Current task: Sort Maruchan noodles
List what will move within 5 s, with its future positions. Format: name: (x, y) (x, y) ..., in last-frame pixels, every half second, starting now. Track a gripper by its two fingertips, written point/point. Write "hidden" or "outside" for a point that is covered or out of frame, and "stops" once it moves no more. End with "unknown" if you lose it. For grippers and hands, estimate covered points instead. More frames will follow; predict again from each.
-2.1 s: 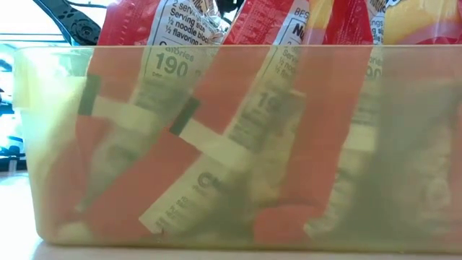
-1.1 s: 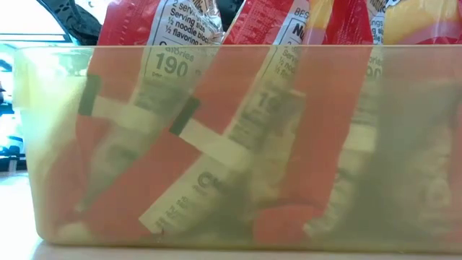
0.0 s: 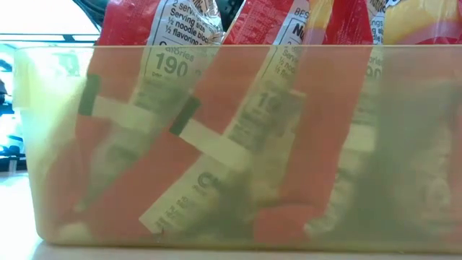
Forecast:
left gripper: (162, 97)/(180, 90) (169, 107)/(180, 103) (170, 115)/(177, 111) (149, 117)/(158, 114) (126, 118)/(135, 117) (114, 115)/(128, 114) (137, 101)/(159, 94) (137, 97)/(159, 92) (132, 96)/(154, 93) (102, 104)/(130, 100) (87, 107)/(116, 104)

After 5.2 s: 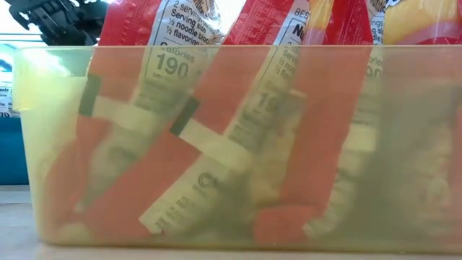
noodle packet with white nutrition label: (18, 116) (18, 116) (18, 116) (18, 116) (18, 116) (23, 117) (25, 117) (19, 114) (14, 108) stops
left gripper: (83, 108)/(112, 105) (54, 119)/(83, 119) (54, 112)/(79, 112) (57, 122)/(74, 122) (76, 126)/(87, 126) (83, 126)/(90, 126) (83, 123)/(90, 123) (108, 126)/(115, 126) (123, 126)/(130, 126) (120, 124)/(127, 124) (120, 121)/(128, 121)

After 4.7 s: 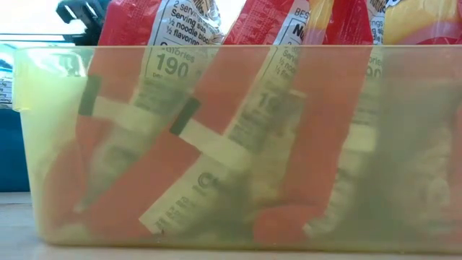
blue plastic bin: (72, 149) (70, 149) (72, 149) (83, 149) (90, 149) stops
noodle packet with white nutrition label: (14, 108) (12, 104) (13, 106) (21, 116) (27, 120) stops
left gripper: (119, 123)/(126, 123) (121, 121)/(129, 121) (120, 119)/(127, 119) (110, 119)/(118, 119) (107, 110)/(121, 108) (123, 87)/(142, 80) (138, 69)/(159, 62) (148, 61)/(170, 54) (137, 76)/(159, 69) (136, 82)/(156, 74) (134, 89)/(152, 78)

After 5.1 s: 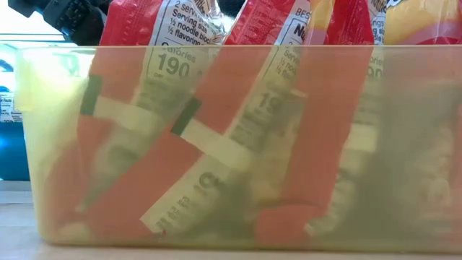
blue plastic bin: (90, 149) (90, 149) (90, 149) (90, 149) (90, 149) (90, 149) (89, 149) (84, 149) stops
noodle packet with white nutrition label: (27, 120) (27, 120) (27, 120) (27, 120) (27, 120) (27, 120) (27, 119) (22, 116) (19, 114) (19, 114) hidden
left gripper: (134, 90)/(152, 79) (132, 84)/(150, 73) (131, 78)/(149, 67) (130, 72)/(148, 61) (130, 90)/(148, 79) (128, 96)/(146, 89) (122, 103)/(140, 100) (99, 115)/(117, 111) (74, 125)/(92, 123) (54, 130)/(70, 130) (55, 130)/(66, 130)

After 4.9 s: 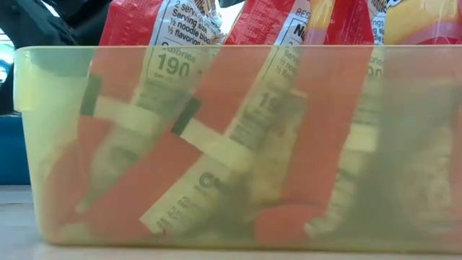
blue plastic bin: (81, 149) (82, 149) (84, 149) (85, 148) (119, 148) (119, 148) hidden hidden hidden hidden hidden
left gripper: (54, 130)/(65, 130) (59, 129)/(69, 129) (64, 128)/(72, 128) (69, 126)/(76, 126) (95, 123)/(103, 123) (99, 123)/(106, 123) (110, 123)/(117, 123) (130, 124)/(137, 124) (147, 126)/(154, 126) (160, 126)/(167, 126) (159, 125)/(170, 125)

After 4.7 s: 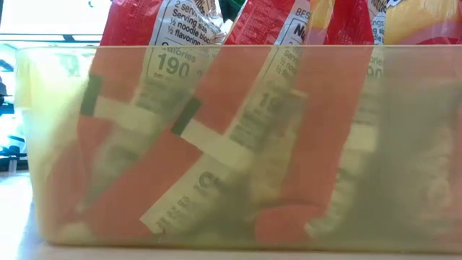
left gripper: (162, 126)/(170, 126) (157, 124)/(170, 124) (138, 121)/(154, 121) (123, 108)/(141, 105) (118, 106)/(136, 102) (110, 113)/(128, 109) (114, 118)/(126, 115) (113, 119)/(123, 116) (115, 119)/(126, 116) (118, 119)/(129, 116) (121, 119)/(132, 116)

